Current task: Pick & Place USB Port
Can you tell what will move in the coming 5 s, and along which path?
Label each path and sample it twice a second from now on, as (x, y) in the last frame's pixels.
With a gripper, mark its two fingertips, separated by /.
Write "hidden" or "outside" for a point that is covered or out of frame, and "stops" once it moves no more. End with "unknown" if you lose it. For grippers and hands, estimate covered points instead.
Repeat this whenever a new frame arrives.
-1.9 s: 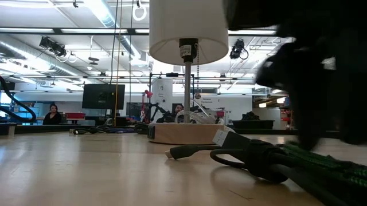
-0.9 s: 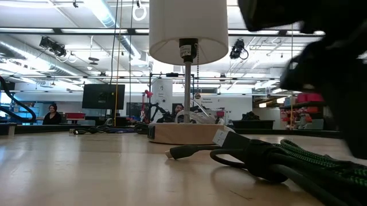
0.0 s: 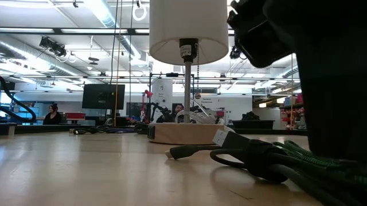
green braided cable: (323, 165) (325, 164) (323, 123) (350, 60) hidden hidden hidden hidden hidden hidden hidden
robot's right gripper: (331, 182)/(355, 199) outside outside outside outside outside outside stops

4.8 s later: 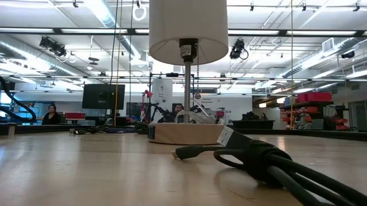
black USB cable with strap: (270, 165) (270, 165) (270, 165) (270, 165) (270, 165) (263, 167) (249, 169) (242, 169) stops
robot's right gripper: outside outside outside (282, 25)/(290, 58) (239, 102)/(254, 123) (240, 154)/(255, 166) (219, 139)/(219, 139) outside (265, 72)/(262, 103) (215, 76)/(223, 113) (210, 154)/(223, 167)

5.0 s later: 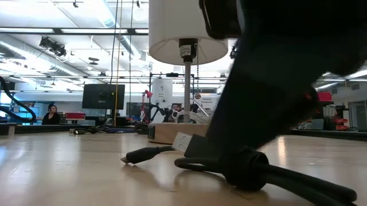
black USB cable with strap: (242, 169) (244, 168) (244, 35) hidden hidden hidden hidden hidden hidden hidden hidden
robot's right gripper: (210, 154)/(223, 167) outside (177, 11)/(178, 15) outside outside outside outside outside outside outside outside

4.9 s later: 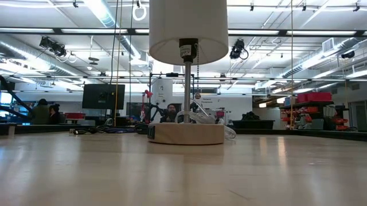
black USB cable: (89, 130) (89, 130) (89, 130) (89, 130) (89, 130) (89, 130) (89, 130) (89, 130) (89, 130) (89, 130) (82, 126)
robot's left gripper: outside outside outside (50, 43)/(50, 44) (73, 76)/(73, 76) (88, 105)/(88, 105) (90, 118)/(90, 118) (91, 123)/(96, 123) (95, 122)/(102, 121) (92, 133)/(97, 133) (86, 129)/(87, 129)

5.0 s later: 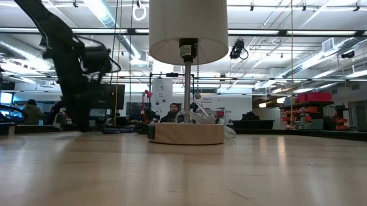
black USB cable: (82, 126) (65, 81) (24, 53) hidden hidden hidden hidden hidden hidden hidden hidden
robot's left gripper: (86, 129)/(87, 129) (71, 82)/(72, 81) (5, 50)/(4, 48) outside outside outside outside outside outside (94, 54)/(96, 57) (117, 97)/(121, 99)

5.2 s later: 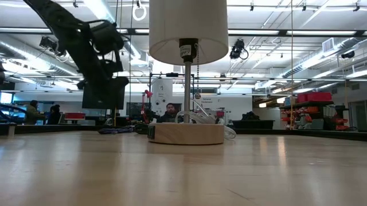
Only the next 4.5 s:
blue braided cable: (116, 130) (116, 130) (117, 130) (118, 122) (115, 83) (109, 21) hidden hidden hidden hidden
robot's left gripper: (114, 104)/(119, 105) (114, 110)/(119, 109) (113, 128)/(118, 128) (117, 131)/(118, 131) (117, 88)/(118, 88) (100, 13)/(99, 11) outside outside outside outside

